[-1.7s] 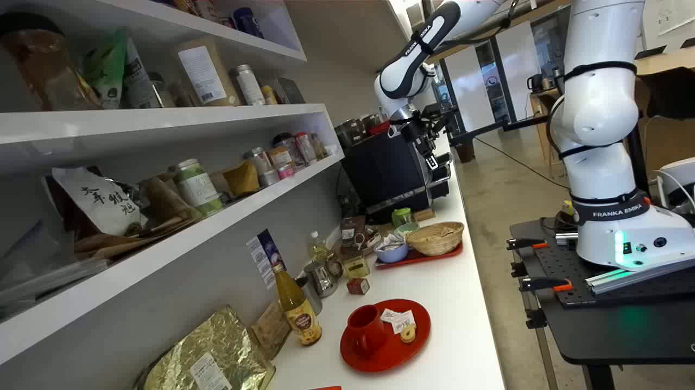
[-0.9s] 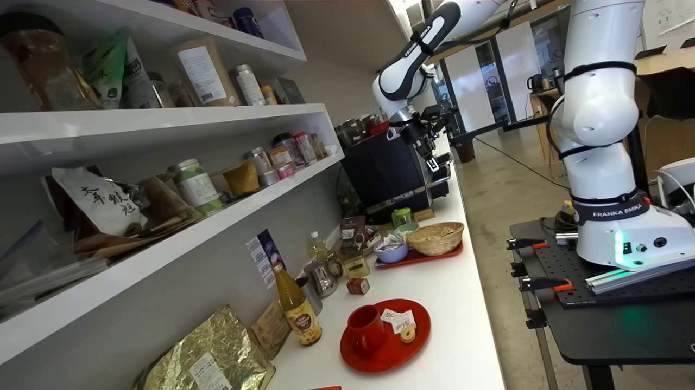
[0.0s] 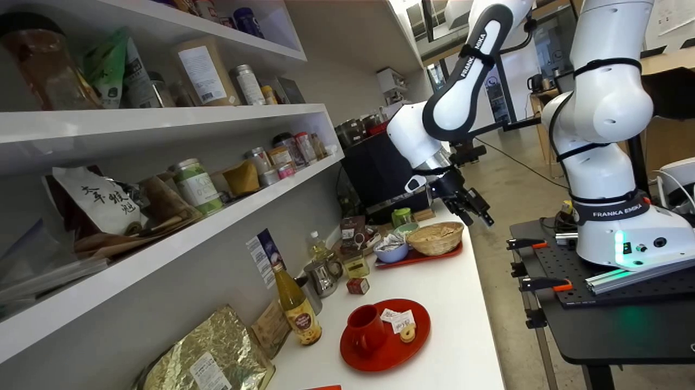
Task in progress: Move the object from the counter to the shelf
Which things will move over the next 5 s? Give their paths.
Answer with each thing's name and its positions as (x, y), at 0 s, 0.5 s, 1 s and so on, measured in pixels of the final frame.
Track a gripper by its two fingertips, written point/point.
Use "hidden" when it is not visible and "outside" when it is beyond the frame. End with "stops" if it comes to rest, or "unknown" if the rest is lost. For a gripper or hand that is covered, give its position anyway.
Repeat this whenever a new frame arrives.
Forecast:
gripper: (469, 225)/(489, 227) (444, 269)/(474, 279) (458, 307)/(495, 323) (456, 333)/(497, 354) (439, 337)/(478, 361) (439, 337)/(478, 361) (439, 337)/(478, 361) (428, 331)/(466, 355) (366, 316)/(393, 344) outside outside

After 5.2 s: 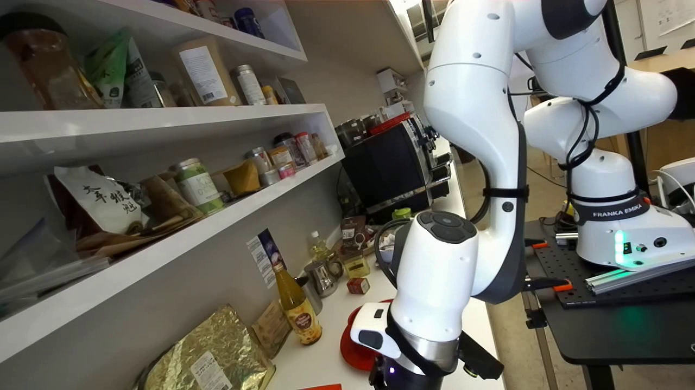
red Tim Hortons coffee bag: (335, 389) (335, 389) (335, 389) (335, 389) (335, 389) (335, 389) (335, 389) (337, 389) (347, 389) (359, 357) (366, 310)
gripper: outside (373, 385)/outside (350, 362)/outside (350, 372)/outside outside outside outside outside outside (378, 378)/(379, 379) (373, 295)/(374, 296)

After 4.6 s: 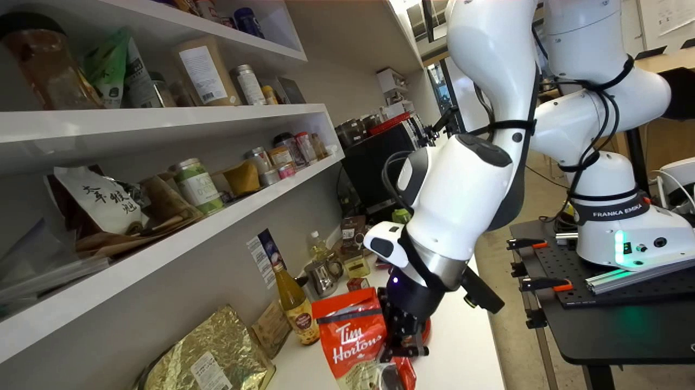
red Tim Hortons coffee bag: (362, 349) (367, 300) (373, 251) (375, 211) (371, 199) (354, 172) (344, 157) (342, 145) (336, 136) (312, 141) (312, 138)
gripper: (379, 362)/(379, 363) (373, 280)/(374, 281) (385, 237)/(385, 238) (384, 219)/(384, 219) (379, 206)/(379, 206) (360, 177)/(360, 178) (348, 161)/(348, 161) (347, 151)/(347, 151) (343, 141)/(343, 141) (312, 149)/(312, 149) (320, 142)/(320, 143)

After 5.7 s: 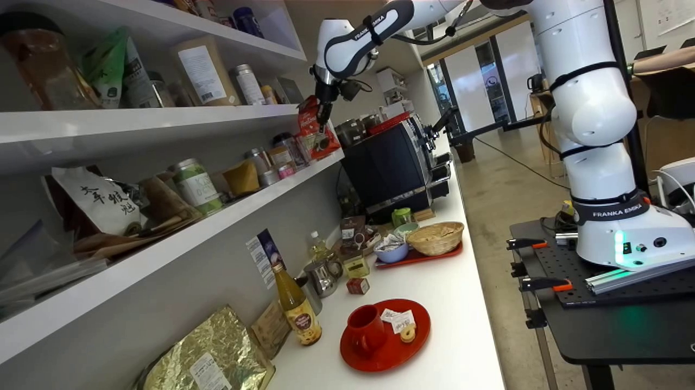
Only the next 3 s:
red Tim Hortons coffee bag: (316, 130) (307, 135) (298, 141) (292, 143) stops
gripper: (322, 133)/(322, 133) (314, 140)/(314, 140) (305, 146)/(305, 146) (295, 149)/(295, 149) (294, 150)/(292, 152) (297, 152)/(291, 159) (321, 136)/(313, 147)

